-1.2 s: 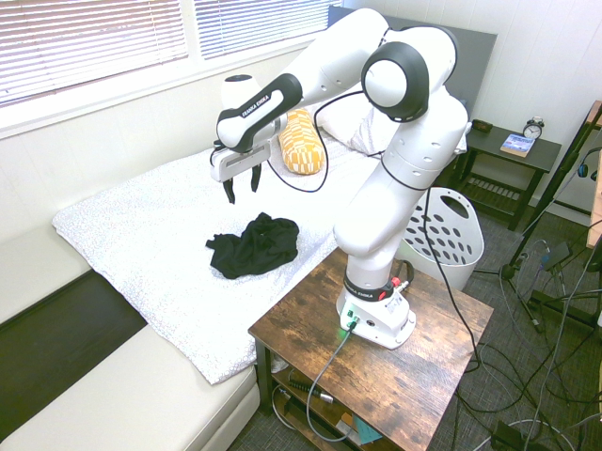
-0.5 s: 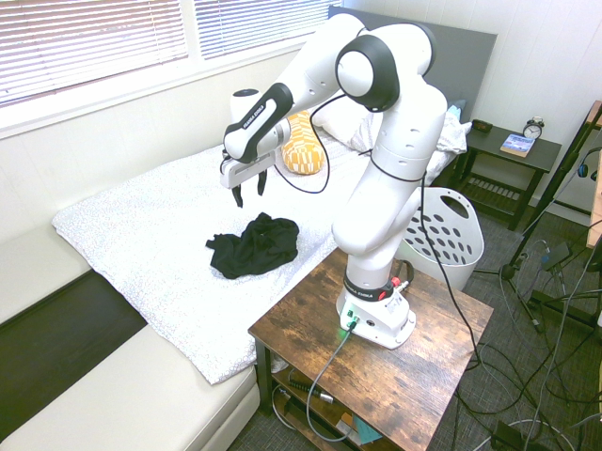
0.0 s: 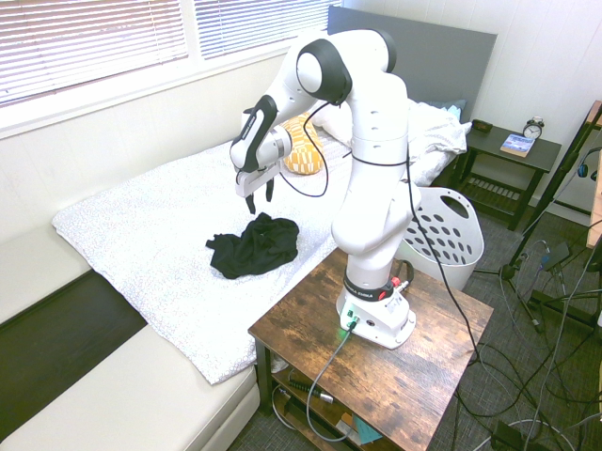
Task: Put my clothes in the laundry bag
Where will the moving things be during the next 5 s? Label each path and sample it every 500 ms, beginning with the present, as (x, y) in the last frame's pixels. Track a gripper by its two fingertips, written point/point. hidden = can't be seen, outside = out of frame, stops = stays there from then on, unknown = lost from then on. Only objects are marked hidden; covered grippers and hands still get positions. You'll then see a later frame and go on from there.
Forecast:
robot gripper: (253, 213)/(269, 201) (253, 219)/(269, 207) (254, 225)/(268, 213) (253, 231)/(268, 218) (252, 236)/(267, 224) (252, 240)/(266, 229) (255, 238)/(265, 230) (258, 236)/(263, 232) (260, 235)/(263, 233) (258, 230)/(262, 228) (248, 205)/(252, 204)

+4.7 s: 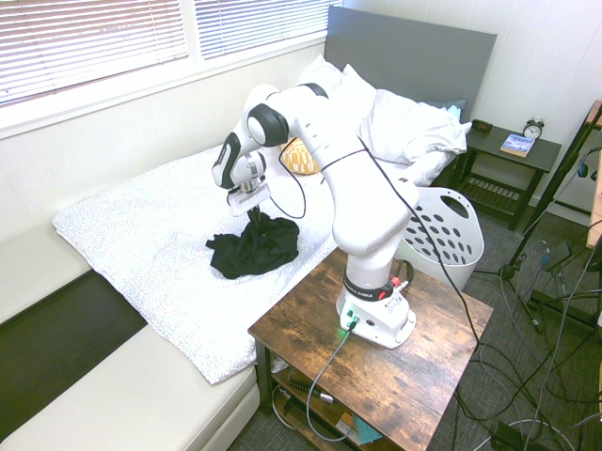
black garment: (256, 246) (251, 236) (248, 218) (243, 177) (294, 155) (351, 135) (422, 125) (437, 149) (456, 205) (443, 220) hidden
robot gripper: (256, 226)/(260, 225) (242, 186)/(245, 186) (242, 153)/(245, 154) (244, 98)/(247, 99) (301, 71)/(305, 73) (364, 48)/(368, 50) (429, 46)/(432, 48) (454, 71)/(458, 72) (468, 133)/(472, 132) (453, 173)/(468, 166) (402, 177)/(417, 168)

